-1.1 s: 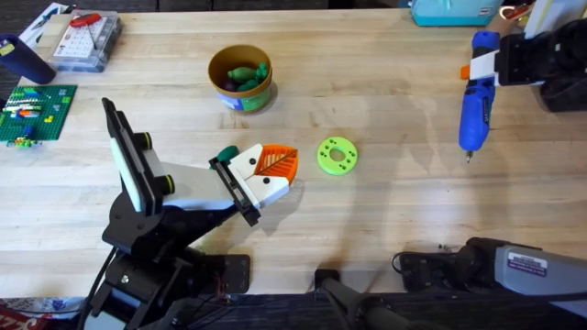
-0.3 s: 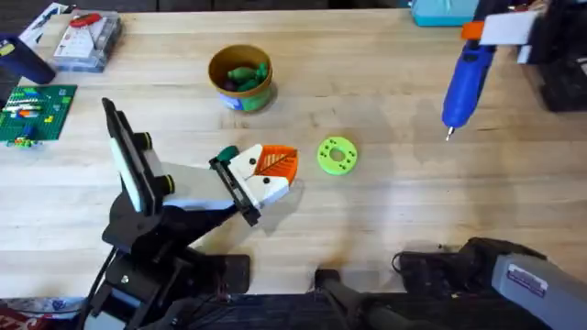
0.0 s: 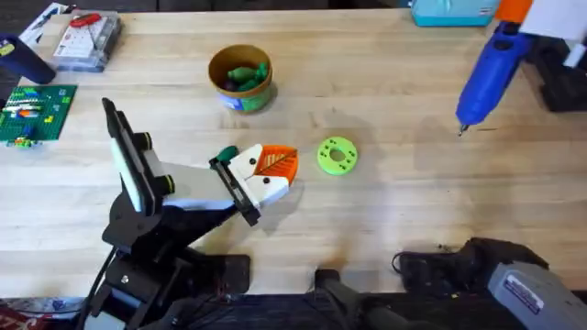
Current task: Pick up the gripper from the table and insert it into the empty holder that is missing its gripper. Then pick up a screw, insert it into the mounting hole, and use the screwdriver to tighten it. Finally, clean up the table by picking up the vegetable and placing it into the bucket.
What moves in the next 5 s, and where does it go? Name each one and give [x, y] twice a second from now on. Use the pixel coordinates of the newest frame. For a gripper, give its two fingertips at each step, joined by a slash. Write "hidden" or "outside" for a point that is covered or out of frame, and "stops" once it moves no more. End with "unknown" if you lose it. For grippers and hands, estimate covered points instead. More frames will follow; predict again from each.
blue electric screwdriver: [503, 44] [523, 39] [441, 36] [333, 40] [286, 42] [274, 51] [267, 60] [262, 68] [257, 74] stops
robot's right gripper: [505, 7]/[506, 7] outside outside outside outside outside [242, 23]/[243, 21] [242, 34]/[242, 32] [237, 45]/[238, 44] [237, 45]/[238, 43] [240, 40]/[241, 39]

